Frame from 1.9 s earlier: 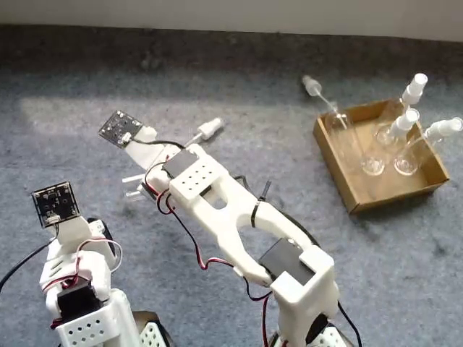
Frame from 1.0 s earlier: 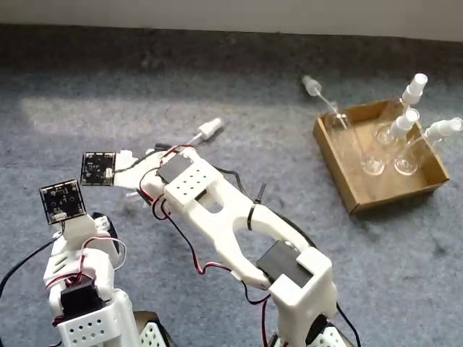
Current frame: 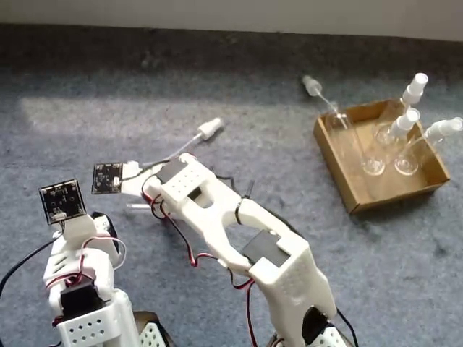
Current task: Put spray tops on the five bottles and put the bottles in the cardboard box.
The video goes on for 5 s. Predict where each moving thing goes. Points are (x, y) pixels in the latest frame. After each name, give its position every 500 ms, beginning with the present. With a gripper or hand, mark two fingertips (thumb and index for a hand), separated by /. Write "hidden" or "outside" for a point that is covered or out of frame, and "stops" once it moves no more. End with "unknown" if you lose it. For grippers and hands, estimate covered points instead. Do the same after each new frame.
clear plastic bottle: (155, 197) (176, 160) (218, 159) (237, 174) (249, 191) hidden hidden (255, 199) (253, 202) stops
left gripper: (89, 214)/(95, 213) (89, 213)/(95, 212) (89, 213)/(95, 212) (89, 213)/(95, 212) (89, 213)/(95, 212) (91, 214)/(97, 212) (94, 214)/(100, 213) (98, 213)/(104, 212) stops
right gripper: (156, 212)/(159, 183) (172, 174)/(184, 149) (215, 173)/(226, 147) (234, 188)/(244, 161) (247, 206)/(254, 177) (253, 214)/(260, 184) (254, 216)/(262, 185) (253, 214)/(265, 173) (250, 215)/(268, 177) (254, 215)/(269, 178) (259, 216)/(270, 180)

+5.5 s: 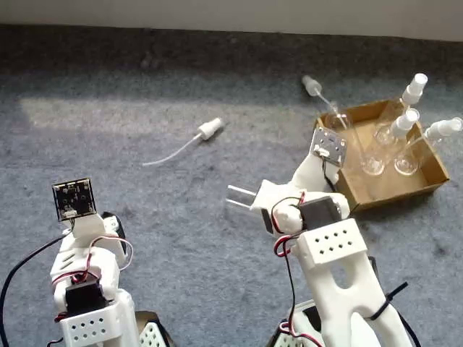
clear plastic bottle: (253, 202) (253, 202) (253, 202) (246, 210) (259, 209) (277, 206) (295, 202) stops
left gripper: (98, 213)/(104, 212) (98, 213)/(104, 212) (98, 213)/(104, 212) (98, 213)/(104, 212) (101, 213)/(107, 212) (105, 214)/(111, 213) (109, 214)/(114, 213) stops
right gripper: (264, 216)/(271, 181) (264, 207)/(286, 185) (263, 194)/(295, 207) (264, 200)/(299, 210) (269, 202)/(303, 206) (273, 203)/(308, 199) (278, 204)/(313, 192) (278, 181)/(313, 170) (283, 149)/(324, 137) (281, 181)/(320, 169) (279, 209)/(315, 197)

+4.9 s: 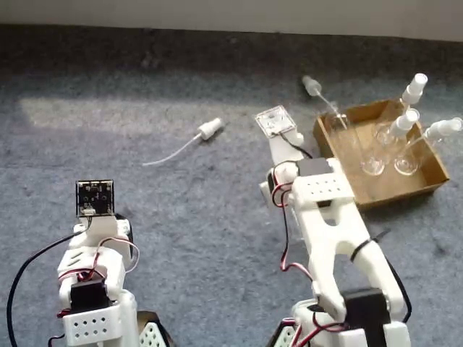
clear plastic bottle: (295, 199) (294, 207) (293, 205) hidden hidden (289, 166) (277, 175) (264, 184) stops
left gripper: (111, 214)/(116, 213) (111, 214)/(116, 213) (111, 214)/(116, 213) (115, 213)/(121, 214) (118, 202)/(124, 204) (120, 188)/(127, 192) (150, 155)/(161, 168) (181, 121)/(195, 144) (190, 118)/(205, 138) (203, 122)/(216, 142) (206, 126)/(215, 140)
right gripper: (280, 207)/(316, 195) (278, 213)/(312, 202) (278, 203)/(306, 195) (282, 177)/(314, 166) (273, 167)/(305, 156) (259, 162)/(291, 152) (251, 172)/(281, 161) (242, 181)/(272, 171) stops

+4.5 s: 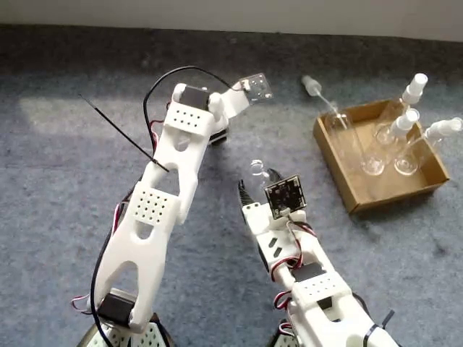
clear plastic bottle: (263, 184) (263, 184) (258, 185) (252, 187) (252, 187) (247, 189) (232, 187) (234, 183) (247, 182) (250, 181) (255, 187)
white spray top with tube: hidden hidden hidden hidden (246, 90) (225, 94) (220, 126) (220, 107) (218, 106) (190, 48) (192, 32)
left gripper: (203, 122)/(216, 142) (206, 126)/(215, 140) (210, 104)/(220, 113) (213, 71)/(224, 76) (257, 59)/(272, 64) (236, 54)/(254, 59) (234, 92)/(250, 99) (233, 63)/(254, 73) (223, 72)/(240, 80) (221, 75)/(233, 82) (171, 111)/(183, 115)
right gripper: (241, 180)/(270, 169) (241, 180)/(270, 169) (236, 182)/(265, 170) (230, 184)/(258, 172) (230, 184)/(258, 171) (226, 187)/(253, 173) (209, 180)/(237, 164) (211, 175)/(239, 158) (226, 175)/(254, 162) (229, 173)/(260, 160) (231, 179)/(261, 166)

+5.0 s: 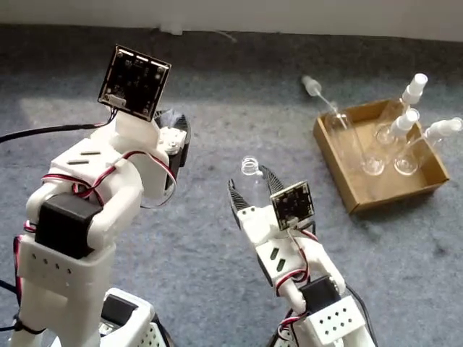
clear plastic bottle: (255, 187) (273, 191) (274, 191) (272, 183) (272, 181) (273, 187) (272, 194) (272, 199) stops
left gripper: (171, 111)/(183, 115) (154, 134)/(163, 135) (133, 153)/(145, 156) (123, 190)/(135, 193) (116, 216)/(127, 218) (103, 212)/(113, 213) (112, 209)/(120, 210) (118, 189)/(126, 190) (121, 139)/(128, 140) (148, 84)/(155, 85) (169, 56)/(176, 57)
right gripper: (231, 179)/(261, 166) (250, 181)/(281, 170) (250, 181)/(281, 170) (250, 170)/(284, 159) (250, 166)/(284, 156) (250, 175)/(281, 164) (250, 187)/(281, 178) (251, 196)/(281, 187) stops

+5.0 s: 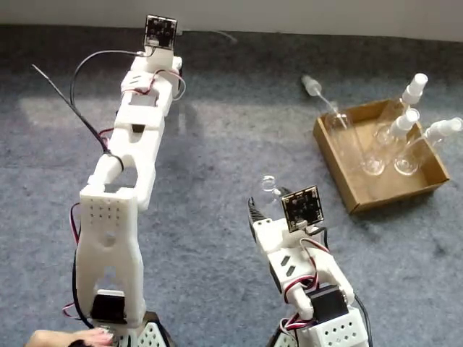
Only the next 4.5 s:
left gripper: (169, 56)/(176, 57) (172, 52)/(179, 55) (173, 54)/(179, 58) (168, 77)/(175, 80) (158, 82)/(165, 84) (137, 67)/(144, 68) (124, 93)/(132, 93) (115, 158)/(124, 159) (109, 213)/(118, 214) (115, 224)/(124, 225)
human hand: (111, 338)/(106, 330) (119, 333)/(110, 322) (116, 344)/(109, 337) outside outside outside outside outside outside outside

